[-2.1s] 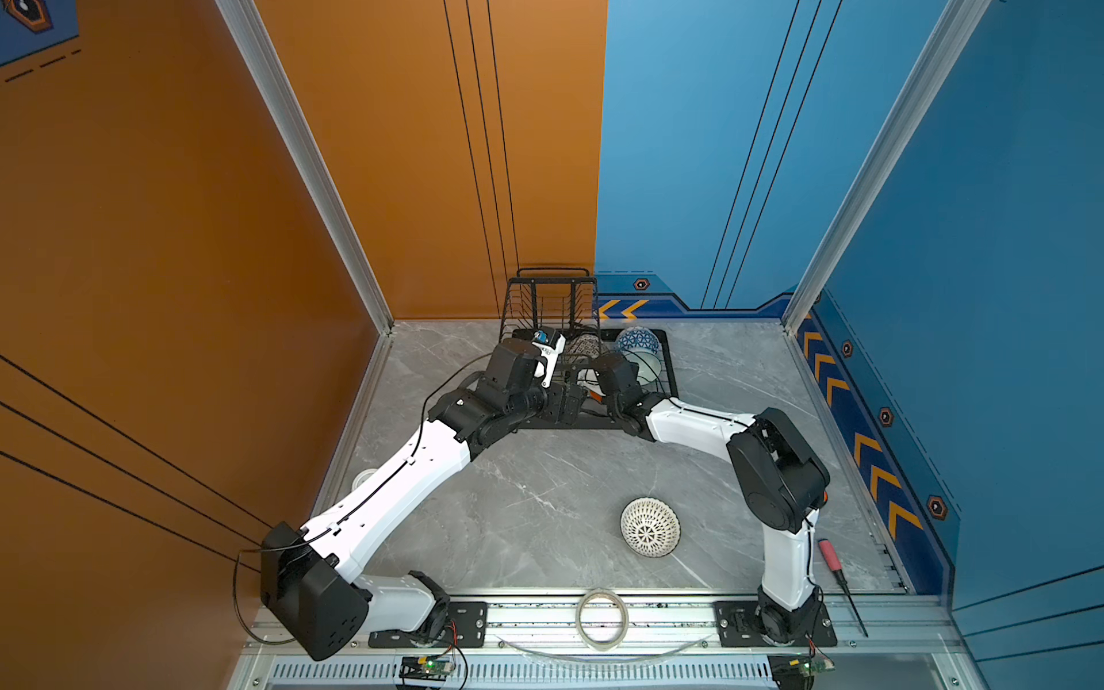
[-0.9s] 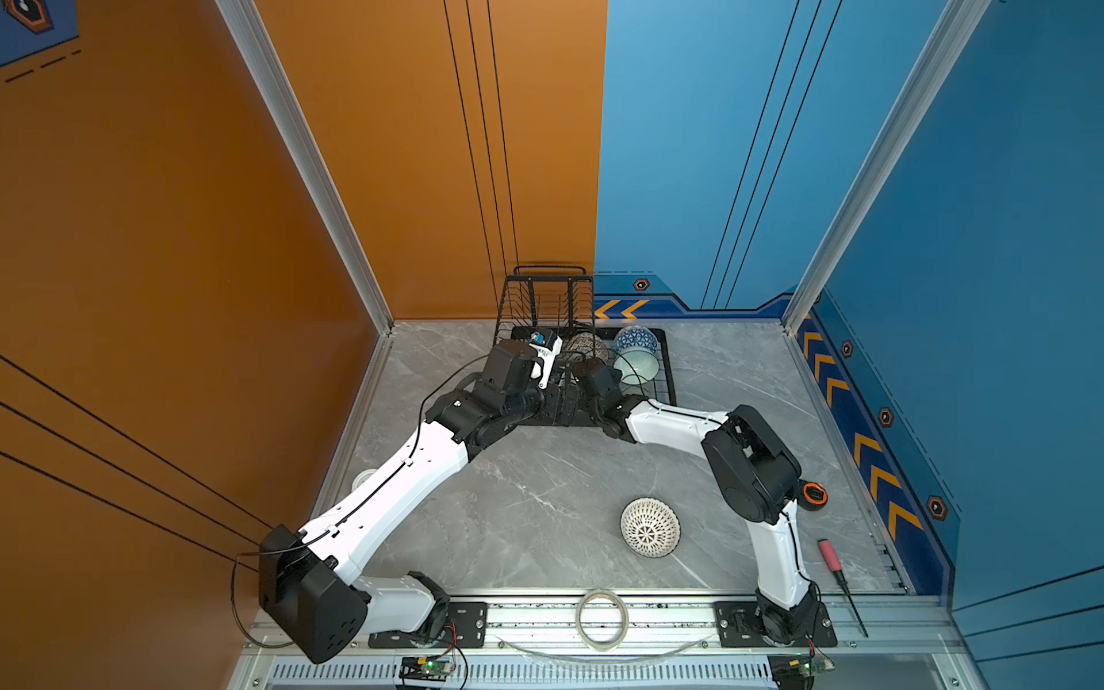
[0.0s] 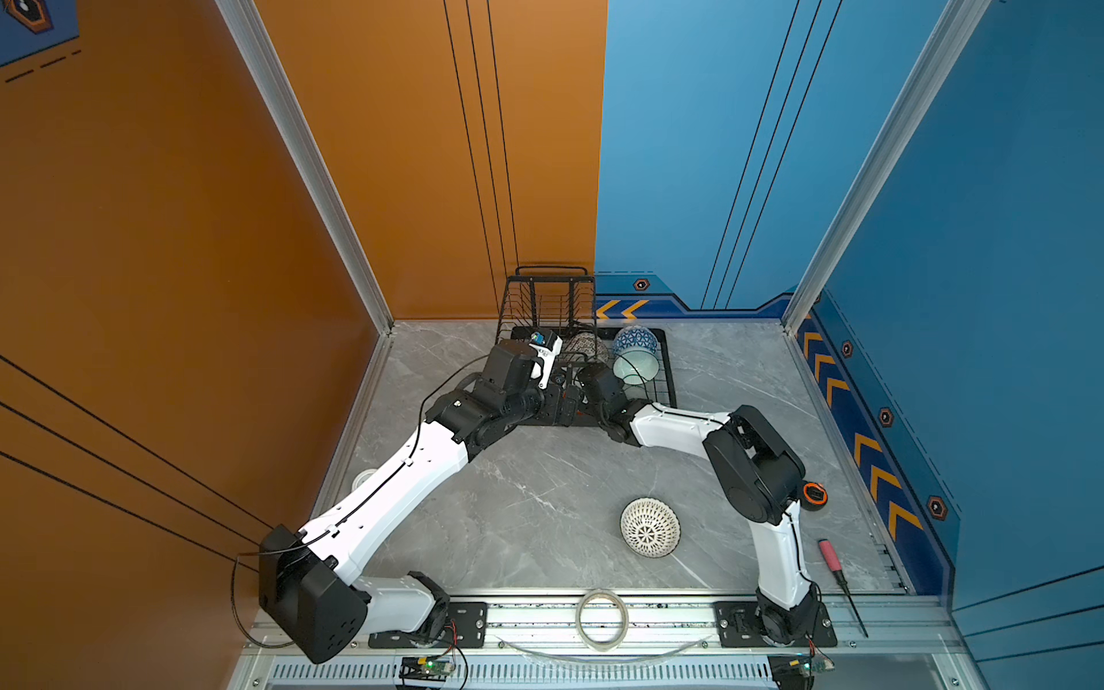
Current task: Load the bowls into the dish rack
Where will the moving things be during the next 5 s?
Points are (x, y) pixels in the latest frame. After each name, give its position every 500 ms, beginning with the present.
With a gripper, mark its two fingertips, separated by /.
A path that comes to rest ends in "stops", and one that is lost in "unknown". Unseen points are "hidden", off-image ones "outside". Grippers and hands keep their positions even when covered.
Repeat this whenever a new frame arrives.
robot's right gripper: (593, 382)/(595, 378) (593, 388)/(598, 379) (593, 391)/(603, 372) (600, 397)/(614, 364) (608, 398)/(621, 362) (611, 398)/(623, 361) (611, 398)/(623, 362) (610, 398)/(623, 361) (617, 401)/(629, 363) (625, 400)/(635, 360) (630, 403)/(638, 363)

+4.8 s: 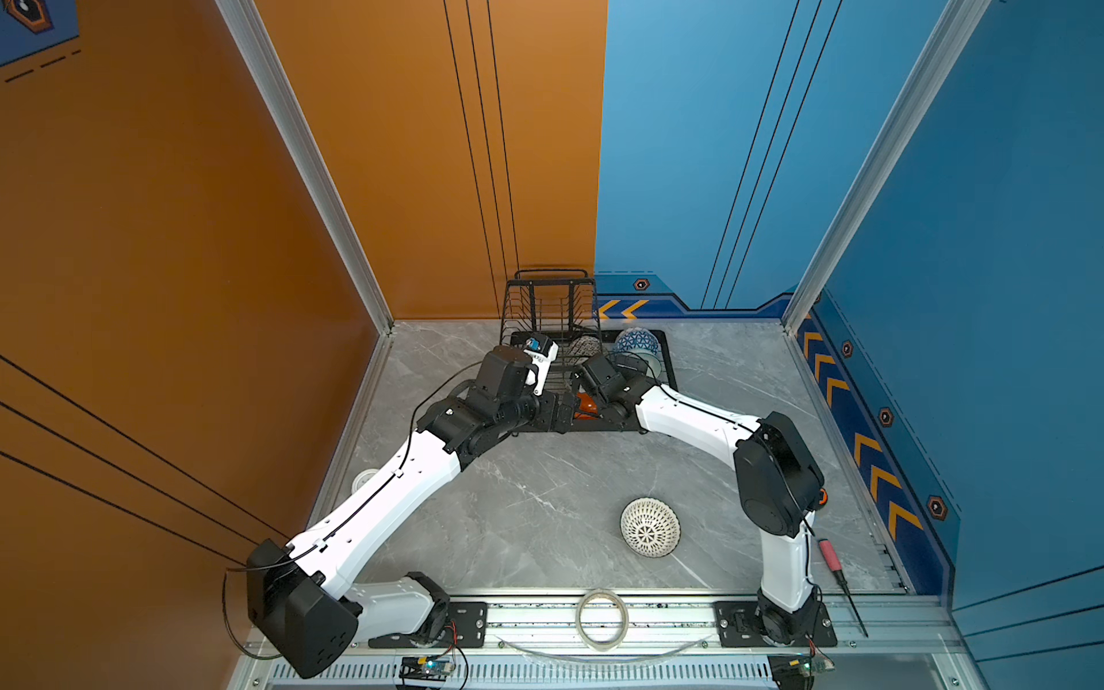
white lattice-patterned bowl: (650, 526) (650, 526) (650, 526) (650, 526) (650, 526) (650, 526) (650, 526) (652, 528) (653, 529) (650, 526) (645, 490)
robot's left gripper: (537, 388)/(579, 402) (538, 388)/(580, 403) (538, 388)/(580, 403) (539, 400)/(582, 418) (568, 461)/(607, 480) (616, 493)/(652, 517) (630, 502)/(650, 516) (633, 509)/(645, 517) (636, 517)/(639, 519) (632, 513)/(634, 515) (625, 474)/(628, 476)
robot's right gripper: (627, 401)/(636, 361) (634, 403)/(644, 364) (651, 401)/(667, 363) (665, 402)/(699, 371) (665, 391)/(706, 376) (662, 396)/(702, 383) (660, 399)/(700, 386) (660, 400)/(699, 386) (661, 403)/(700, 390) (670, 399)/(710, 386) (674, 393)/(715, 381)

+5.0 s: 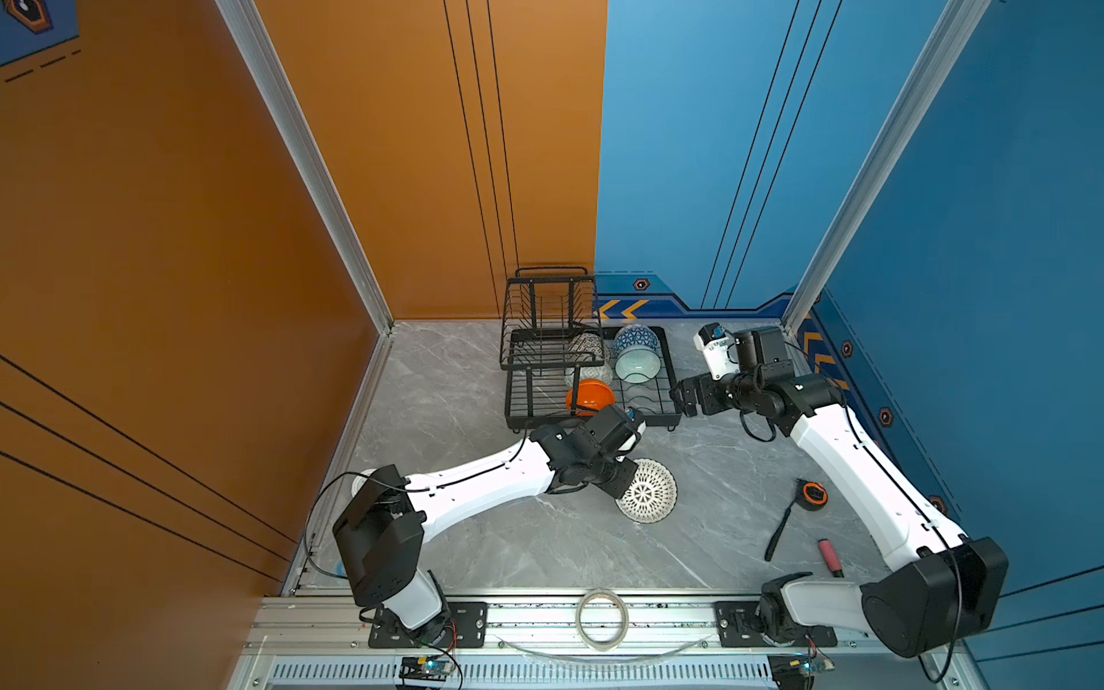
white lattice-patterned bowl: (645, 490) (640, 436) (638, 420) (635, 413) (635, 410) (636, 408) (643, 401) (650, 393) (648, 384) (644, 374) (640, 374)
robot's left gripper: (625, 474)/(628, 476) (616, 421)/(620, 422) (614, 403)/(617, 404) (613, 396)/(617, 398) (613, 396)/(616, 397) (614, 392)/(617, 394) (601, 383)/(634, 400) (578, 384)/(619, 405) (567, 388)/(609, 407) (561, 390)/(602, 408) (557, 392)/(599, 409)
robot's right gripper: (674, 393)/(715, 381) (662, 390)/(701, 380) (647, 400)/(684, 390) (643, 399)/(671, 395) (644, 398)/(660, 397) (647, 400)/(653, 399) (657, 393)/(662, 393) (665, 384)/(668, 383) (663, 361)/(666, 358) (658, 347)/(660, 344) (652, 349)/(653, 347)

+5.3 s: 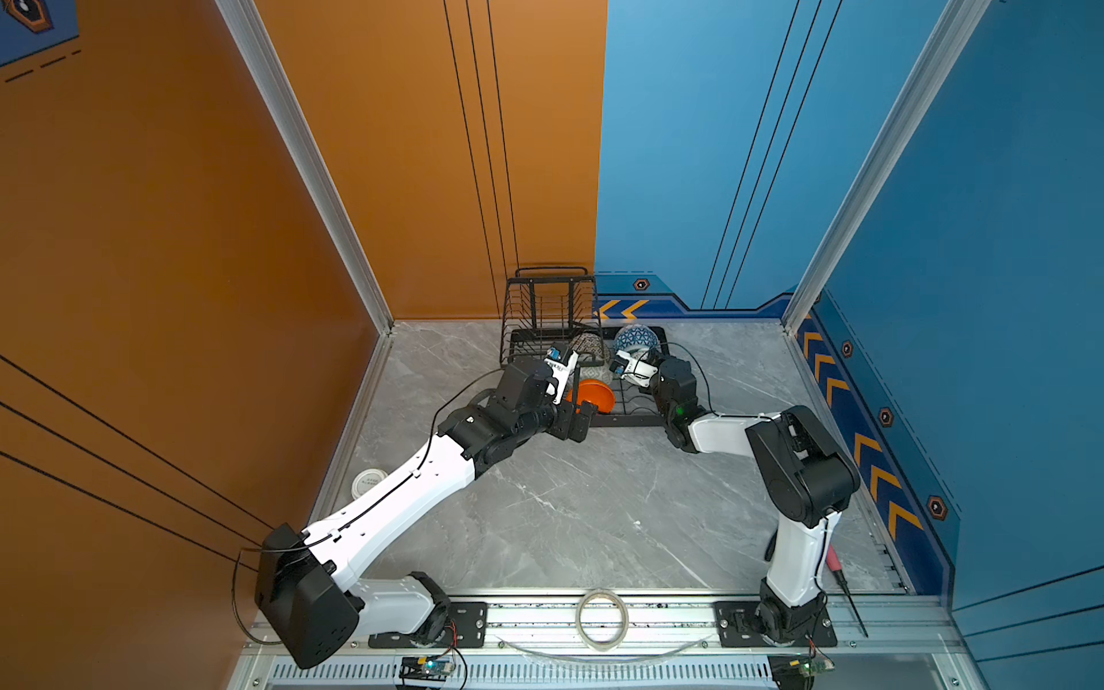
robot's left gripper: (554, 392)/(596, 409) (553, 393)/(595, 411) (552, 392)/(593, 410) (551, 392)/(593, 409) (548, 394)/(590, 411) (546, 397)/(587, 413) (543, 397)/(585, 413) (543, 397)/(584, 412) (529, 396)/(571, 411) (446, 404)/(492, 403) (422, 425)/(465, 418)
robot's right gripper: (652, 351)/(653, 349) (649, 360)/(651, 358) (651, 362)/(652, 360) (649, 370)/(650, 368) (645, 376)/(646, 374) (638, 383)/(641, 376) (637, 387)/(645, 373) (634, 392)/(651, 363) (645, 390)/(670, 356) (707, 373)/(757, 358) (724, 414)/(771, 417)

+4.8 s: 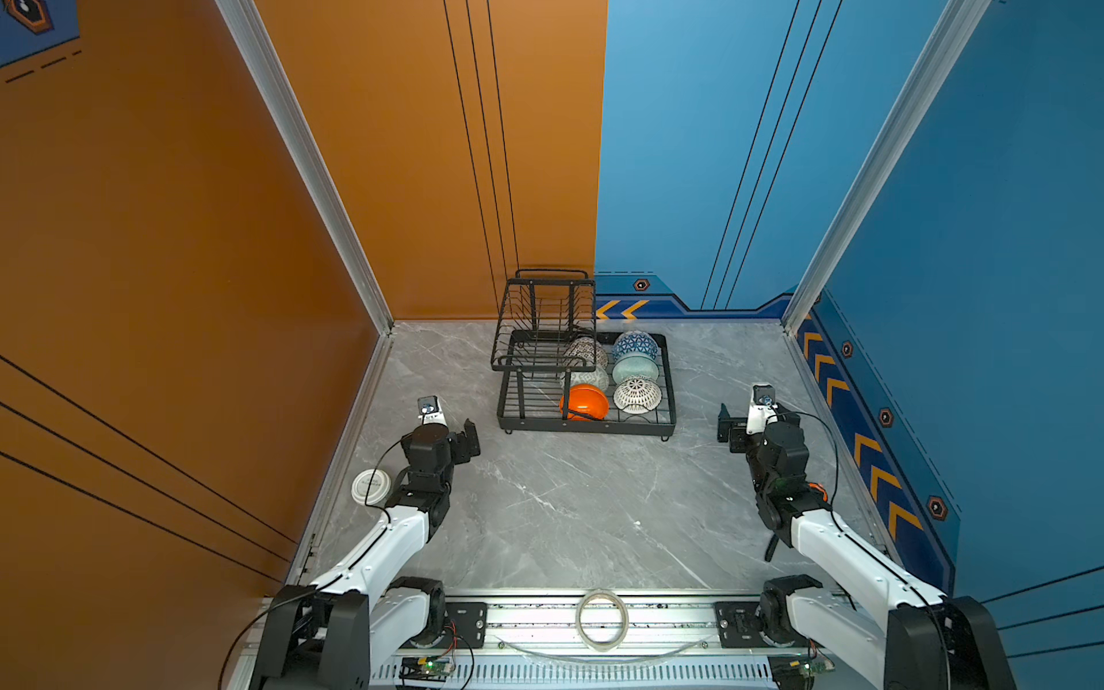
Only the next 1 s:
robot's right gripper: (726, 406)/(775, 405) (724, 424)/(768, 430) (720, 409)/(764, 415)

